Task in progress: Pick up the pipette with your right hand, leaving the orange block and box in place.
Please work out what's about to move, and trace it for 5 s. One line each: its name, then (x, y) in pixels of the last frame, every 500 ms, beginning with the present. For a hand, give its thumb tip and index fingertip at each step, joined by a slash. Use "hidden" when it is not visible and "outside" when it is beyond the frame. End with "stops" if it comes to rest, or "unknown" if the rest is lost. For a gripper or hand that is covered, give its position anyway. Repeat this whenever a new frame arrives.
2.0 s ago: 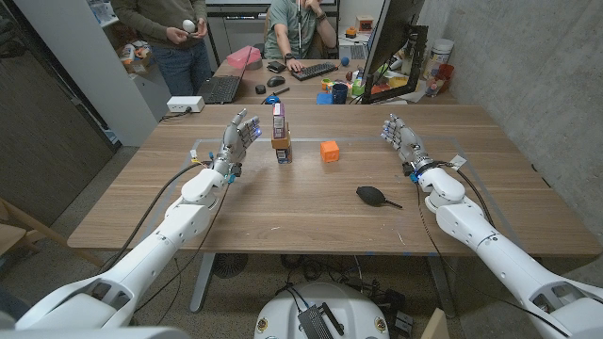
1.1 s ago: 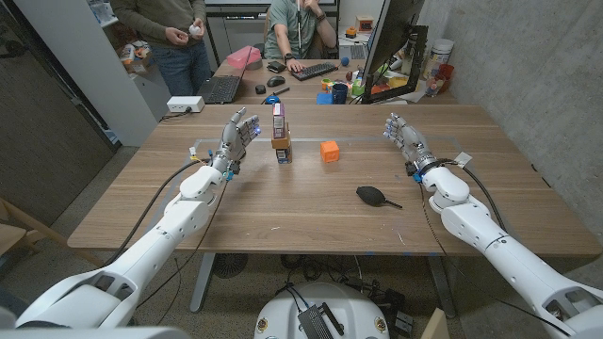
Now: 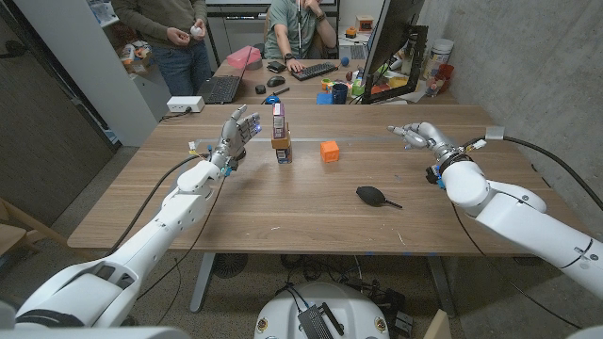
right robot hand: (388, 129)/(403, 128) (384, 135)/(401, 129) (374, 145)/(393, 131) (357, 158)/(376, 138) (347, 167)/(366, 144) (346, 174)/(362, 152) (350, 181)/(365, 162) (352, 185)/(364, 170) (351, 190)/(363, 176) (351, 195)/(364, 182) (354, 198)/(367, 185)

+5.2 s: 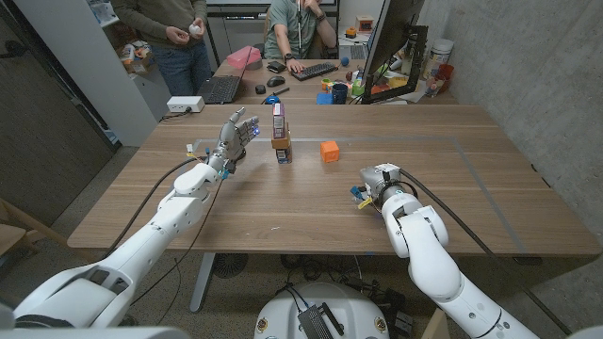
black bulb pipette: (374, 199) (374, 199) (374, 199) (374, 198) (375, 198) (376, 198) (377, 196) (380, 184) (383, 173) (384, 158) (387, 147)
right robot hand: (355, 200)/(367, 186) (358, 202)/(369, 188) (360, 204)/(371, 189) (364, 204)/(373, 190) (368, 204)/(374, 190) (370, 204)/(375, 190) (372, 202)/(376, 188) (375, 190)/(379, 176) (378, 179)/(382, 165) (379, 163)/(383, 149) (381, 152)/(385, 137)

